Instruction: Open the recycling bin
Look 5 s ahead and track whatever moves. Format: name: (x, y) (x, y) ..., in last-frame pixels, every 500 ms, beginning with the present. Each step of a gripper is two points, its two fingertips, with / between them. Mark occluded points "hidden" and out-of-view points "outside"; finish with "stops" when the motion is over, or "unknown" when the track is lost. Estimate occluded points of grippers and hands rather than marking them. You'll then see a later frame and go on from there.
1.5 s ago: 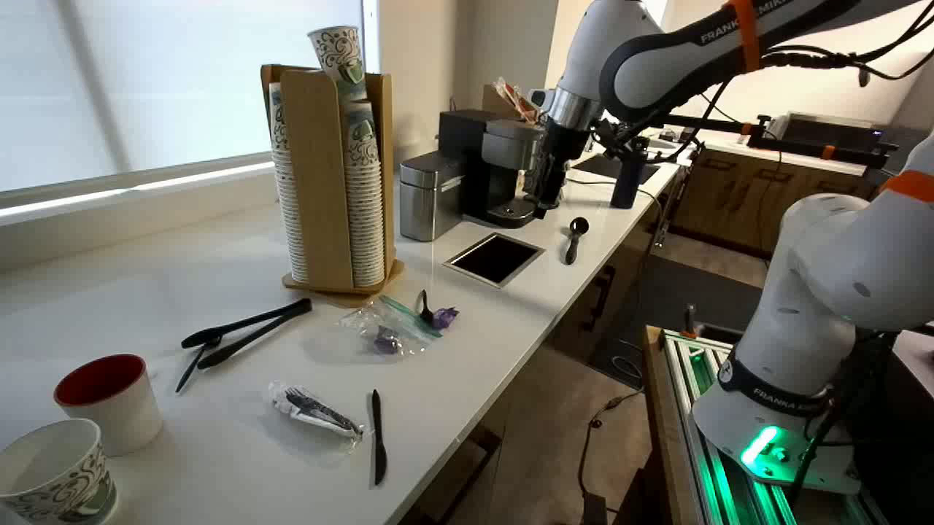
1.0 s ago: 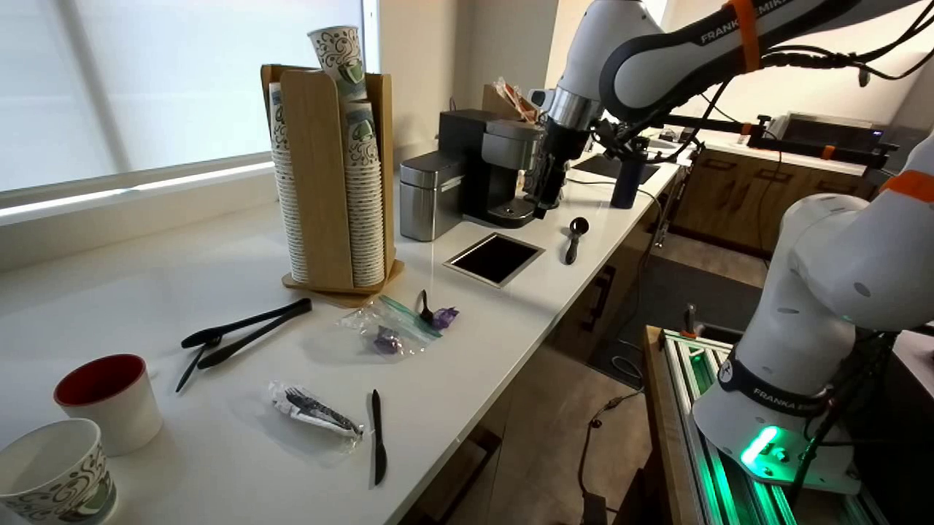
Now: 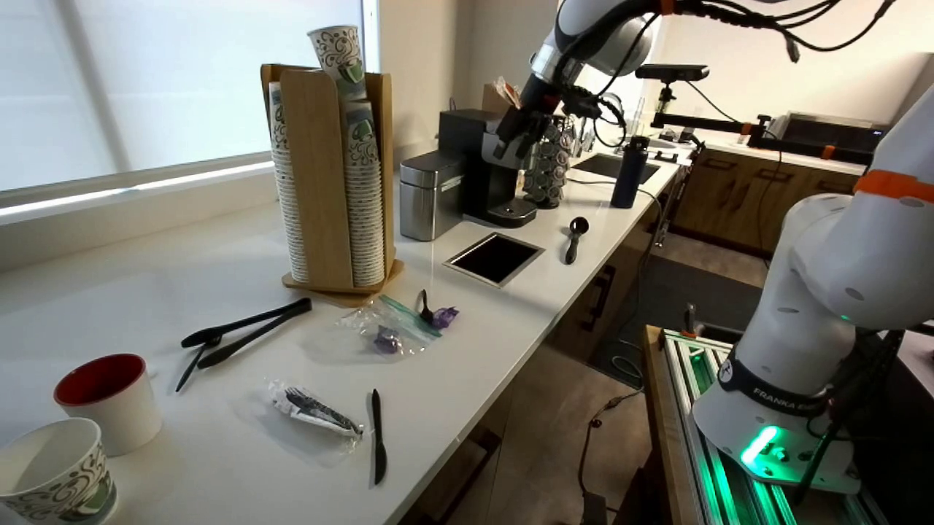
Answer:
gripper: (518, 159)/(498, 159) (507, 164)/(480, 159) (502, 165)/(473, 158) (490, 168)/(463, 150) (491, 159)/(470, 136) (478, 159)/(459, 133) (470, 160)/(453, 133) (470, 161)/(453, 134) (464, 154)/(449, 126) (469, 162)/(453, 136) (469, 163)/(454, 137)

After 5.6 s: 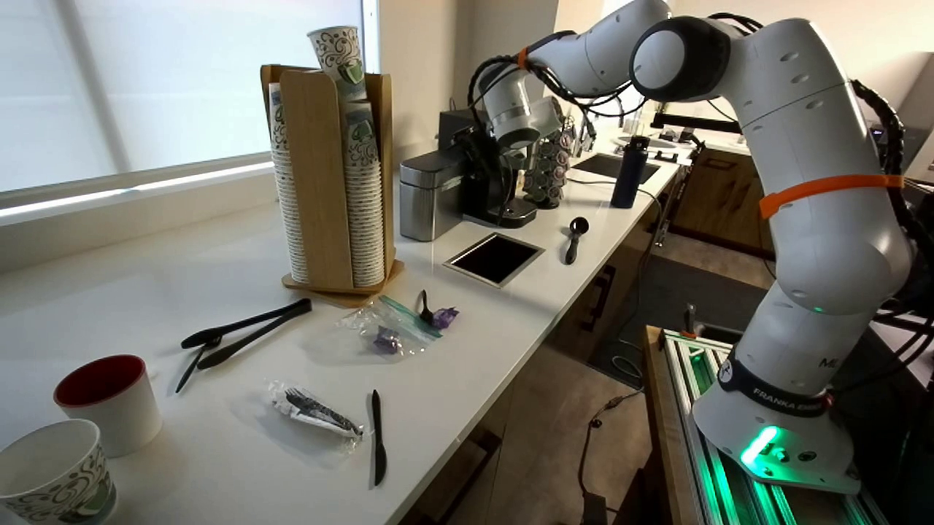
gripper: (464, 176)/(448, 151) (460, 178)/(445, 152) (455, 173)/(440, 146) (455, 171)/(440, 145) (454, 170)/(440, 143) (452, 167)/(439, 140) (450, 161)/(437, 132) (434, 119)/(424, 87) (438, 114)/(427, 82) (472, 171)/(456, 147) (465, 172)/(448, 148)

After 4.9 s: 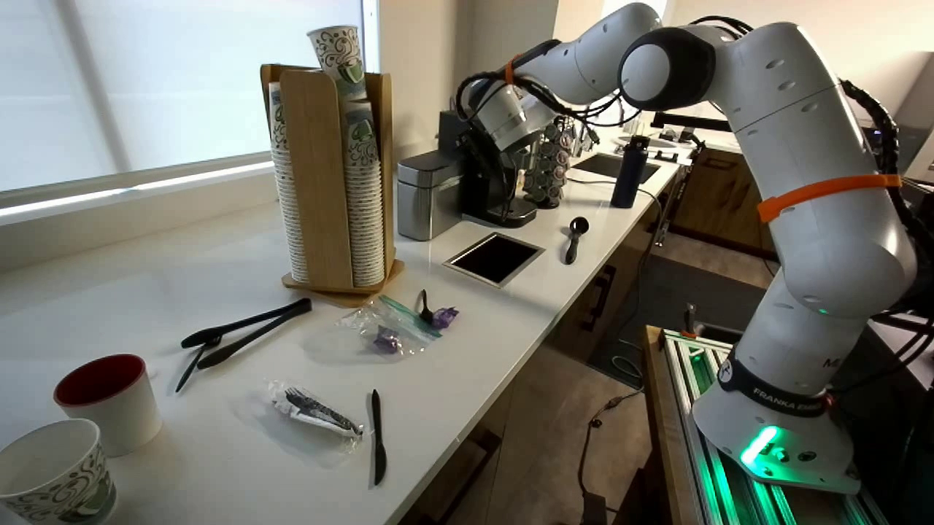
silver recycling bin lid: (429, 163) (429, 163) (429, 163) (429, 163) (426, 157) (423, 150) (420, 143) (419, 142) stops
gripper: (472, 176)/(455, 152) (451, 167)/(434, 142) (451, 167)/(434, 142) (451, 169)/(435, 143) (445, 155)/(431, 127) (432, 132)/(420, 102) (422, 133)/(410, 104) (422, 127)/(409, 99) (429, 129)/(414, 102) (420, 130)/(404, 103) (412, 132)/(395, 105)

